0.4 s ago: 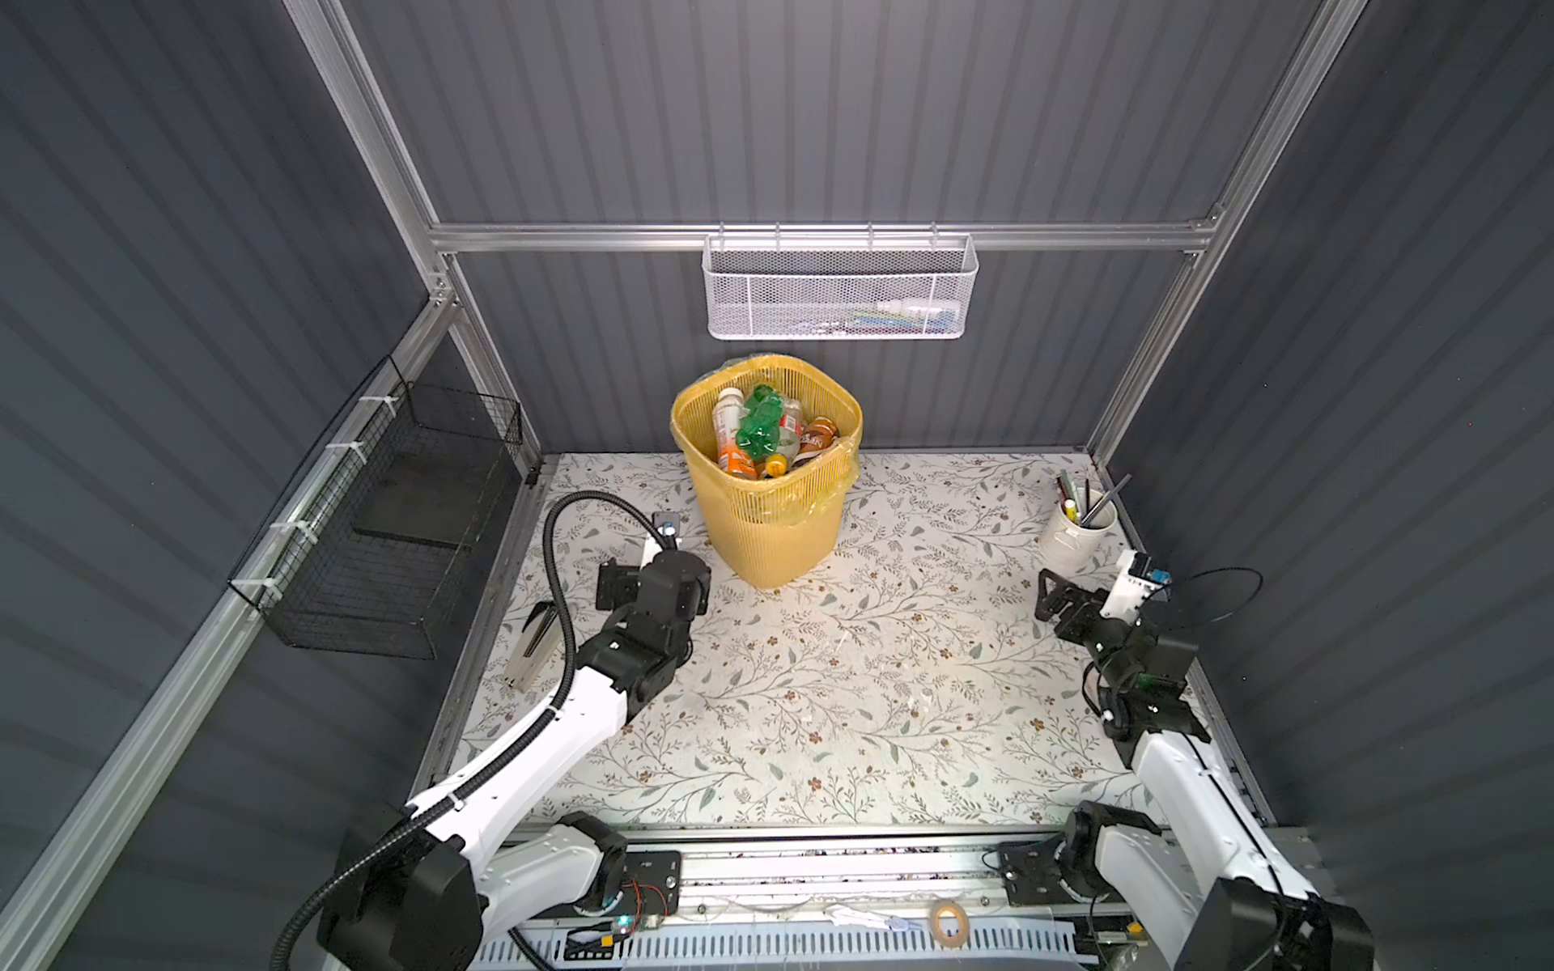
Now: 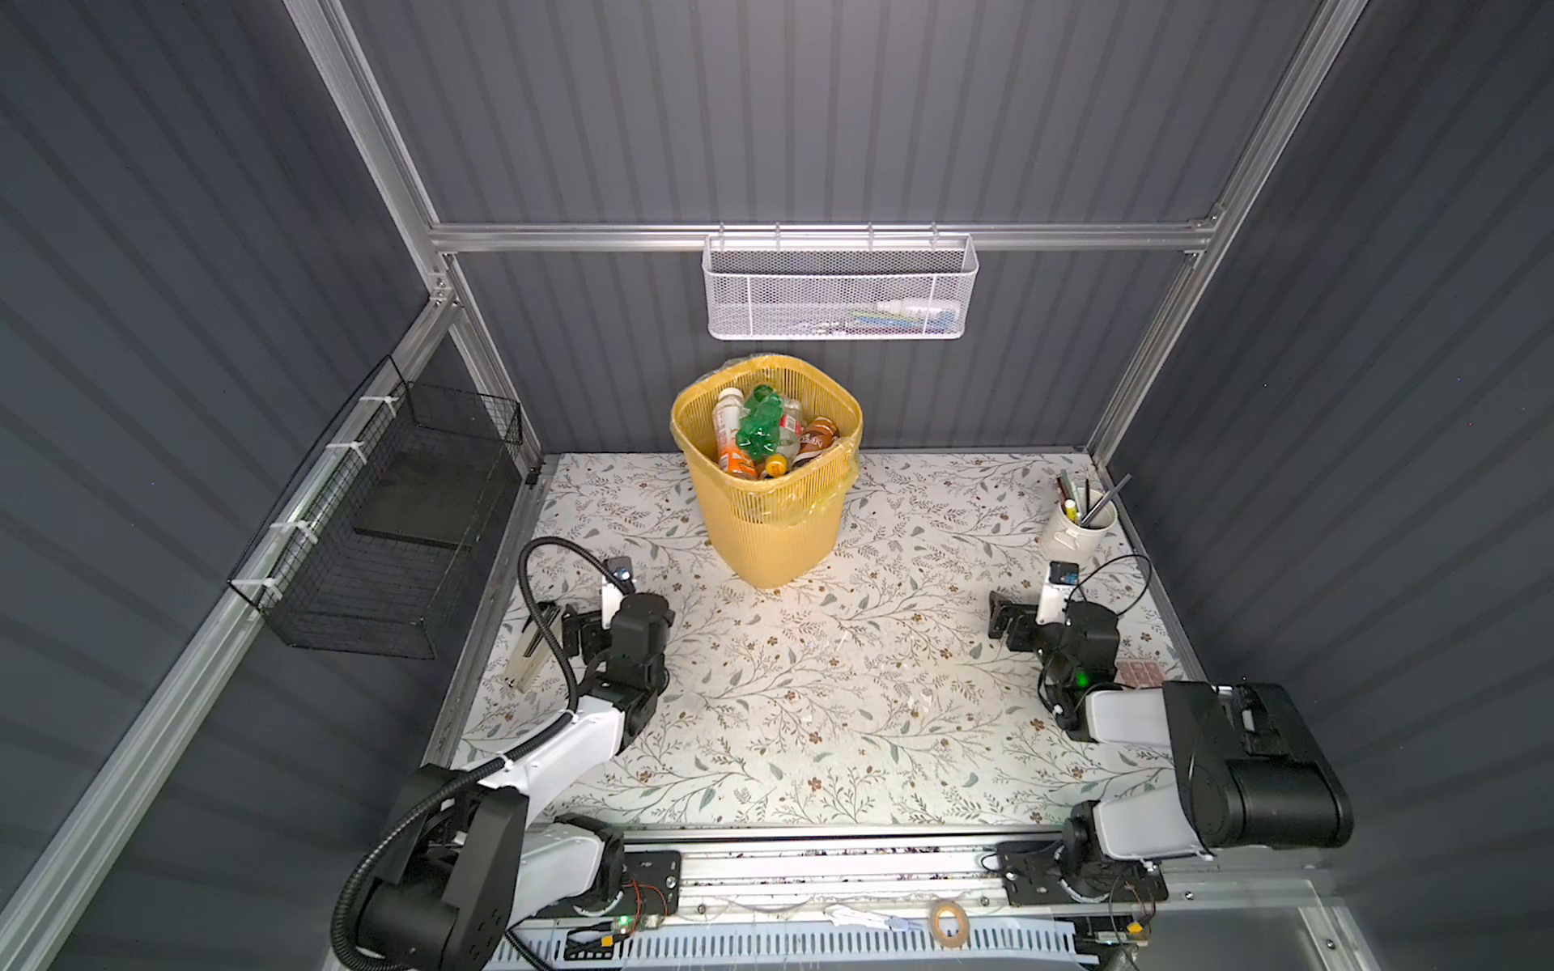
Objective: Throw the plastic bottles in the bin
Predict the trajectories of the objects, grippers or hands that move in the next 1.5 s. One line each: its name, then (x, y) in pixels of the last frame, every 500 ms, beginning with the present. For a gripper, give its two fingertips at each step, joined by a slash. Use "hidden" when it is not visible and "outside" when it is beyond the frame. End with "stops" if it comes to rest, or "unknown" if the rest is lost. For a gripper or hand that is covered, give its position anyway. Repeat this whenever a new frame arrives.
robot's left gripper: (570, 608)/(633, 595) (575, 609)/(633, 597) (603, 594)/(658, 590) (608, 593)/(663, 590)

